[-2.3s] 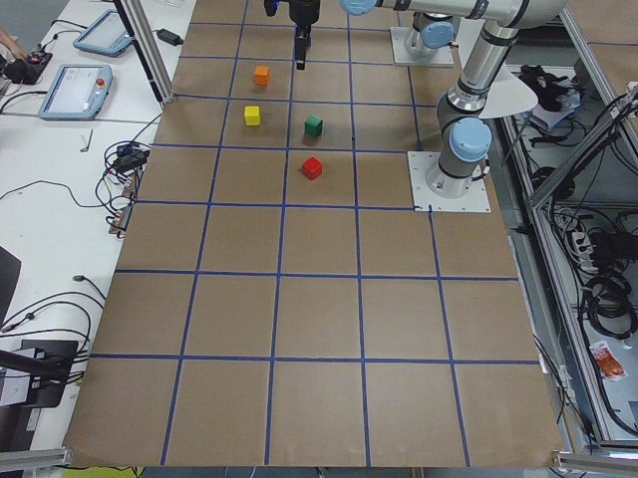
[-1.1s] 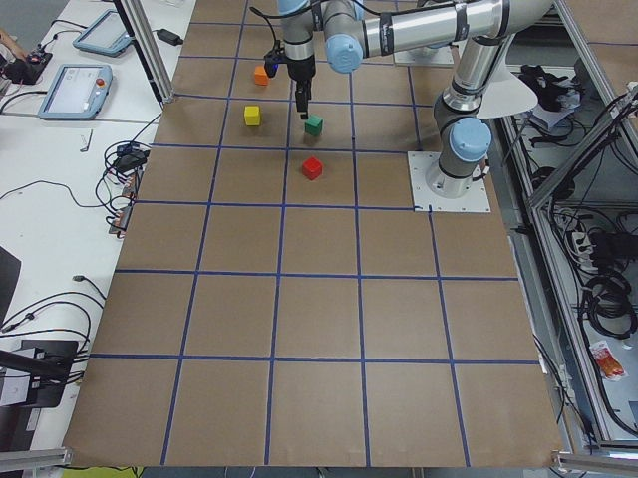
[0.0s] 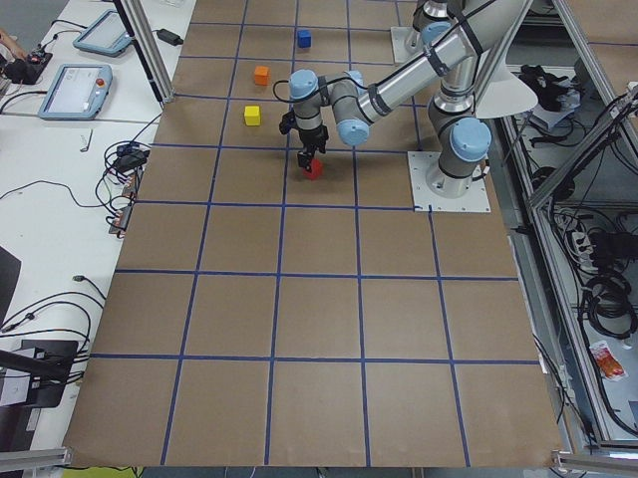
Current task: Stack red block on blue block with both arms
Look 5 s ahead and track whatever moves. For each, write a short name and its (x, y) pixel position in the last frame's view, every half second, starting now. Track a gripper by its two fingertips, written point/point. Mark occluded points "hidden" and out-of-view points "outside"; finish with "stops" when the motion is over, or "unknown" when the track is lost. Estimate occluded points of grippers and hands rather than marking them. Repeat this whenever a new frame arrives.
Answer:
red block: (312, 168) (308, 168) (301, 153) (286, 107) (287, 95) (291, 96) (288, 96) stops
right gripper: (306, 170)/(319, 159) (301, 171)/(312, 164) (293, 155)/(303, 149) (280, 110)/(285, 103) (283, 98)/(286, 92) (287, 100)/(290, 91) (278, 97)/(280, 88) (269, 94)/(270, 84) (279, 81)/(280, 71) (286, 71)/(287, 63) (288, 70)/(289, 62)
left gripper: outside outside outside outside outside outside outside outside outside (286, 40)/(287, 33) (277, 60)/(278, 53)

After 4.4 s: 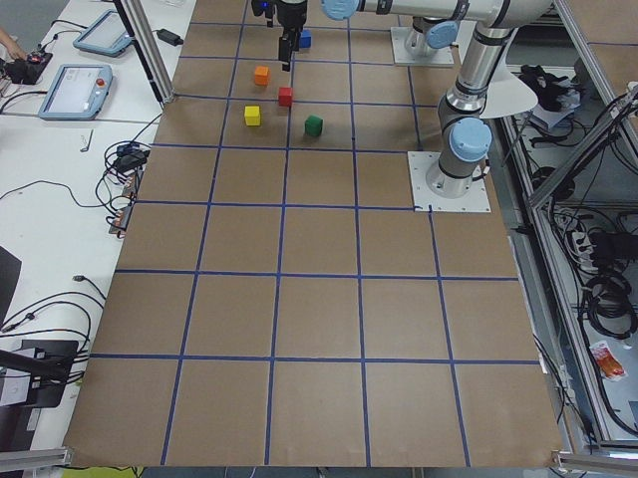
red block: (285, 97) (285, 97) (285, 97) (285, 97) (285, 96) (284, 94) (283, 92) (283, 61) (282, 39) hidden hidden
left gripper: (287, 36)/(288, 29) (279, 57)/(280, 49) (272, 77)/(273, 69) (278, 90)/(279, 81) (281, 97)/(282, 88) (280, 96)/(281, 88) (279, 95)/(280, 88) (279, 64)/(280, 58) (281, 39)/(282, 33) (289, 31)/(290, 25) (296, 24)/(297, 18)

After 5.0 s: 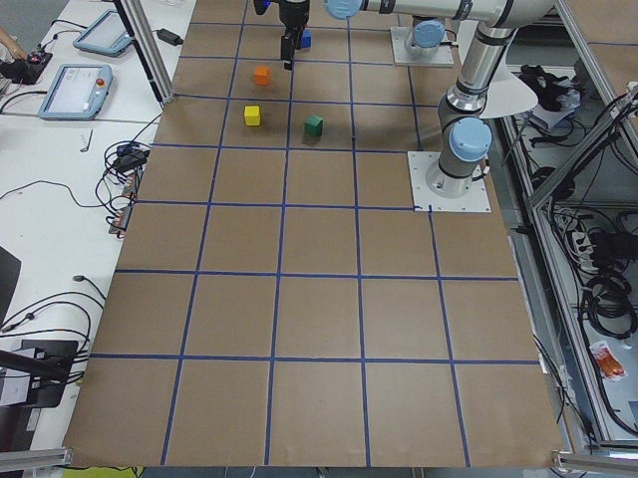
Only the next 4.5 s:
left gripper: (296, 24)/(297, 18) (298, 27)/(299, 21) (299, 30)/(300, 24) (300, 31)/(301, 25) (300, 30)/(301, 23) (299, 26)/(300, 20) (297, 20)/(298, 13) (294, 10)/(295, 4) outside outside

